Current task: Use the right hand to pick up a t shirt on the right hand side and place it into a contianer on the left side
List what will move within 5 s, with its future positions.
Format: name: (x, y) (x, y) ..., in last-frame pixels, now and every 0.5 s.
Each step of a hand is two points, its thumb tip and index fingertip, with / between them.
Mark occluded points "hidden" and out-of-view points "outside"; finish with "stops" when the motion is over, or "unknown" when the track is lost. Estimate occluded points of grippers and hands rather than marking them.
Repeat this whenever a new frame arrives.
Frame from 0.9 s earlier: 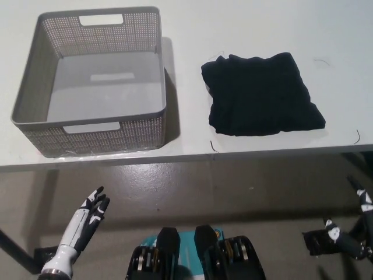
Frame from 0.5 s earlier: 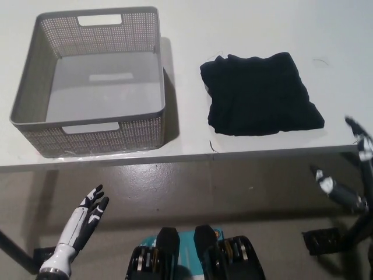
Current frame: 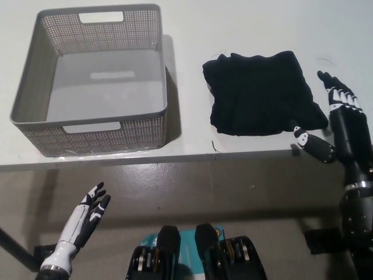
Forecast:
folded black t-shirt: (261, 94) (261, 94) (261, 94) (261, 94) (261, 94) (261, 94) (261, 94) (252, 97) (251, 101) (226, 35) (180, 7)
left robot hand: (109, 195)/(103, 183) (110, 193)/(104, 180) (112, 193)/(105, 179) (112, 189)/(105, 175) (113, 184)/(106, 169) (114, 181)/(107, 167) (114, 181)/(107, 167) (115, 181)/(108, 167) (115, 181)/(109, 167) (116, 181)/(110, 167) (126, 185)/(119, 169)
right robot hand: (293, 123)/(319, 72) (281, 133)/(304, 83) (270, 138)/(289, 88) (260, 132)/(276, 83) (258, 130)/(274, 83) (261, 134)/(277, 88) (261, 134)/(277, 97) (263, 125)/(270, 95) (262, 119)/(272, 91) (244, 40)/(258, 26) (201, 6)/(212, 0)

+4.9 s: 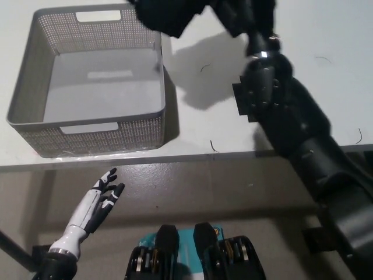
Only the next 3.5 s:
folded black t-shirt: (192, 3) (132, 23) (102, 54) (107, 81) (104, 78) stops
left robot hand: (123, 184)/(115, 169) (140, 186)/(133, 169) (152, 187)/(144, 170) (152, 188)/(145, 171) (151, 192)/(143, 175) (147, 202)/(139, 184) (130, 220)/(123, 203) (116, 218)/(112, 201)
right robot hand: (214, 2)/(227, 0) (146, 20)/(150, 2) (106, 40)/(106, 5) (110, 62)/(110, 16) (127, 68)/(131, 20) (172, 67)/(178, 7) (271, 175)/(281, 114) (302, 244)/(320, 186)

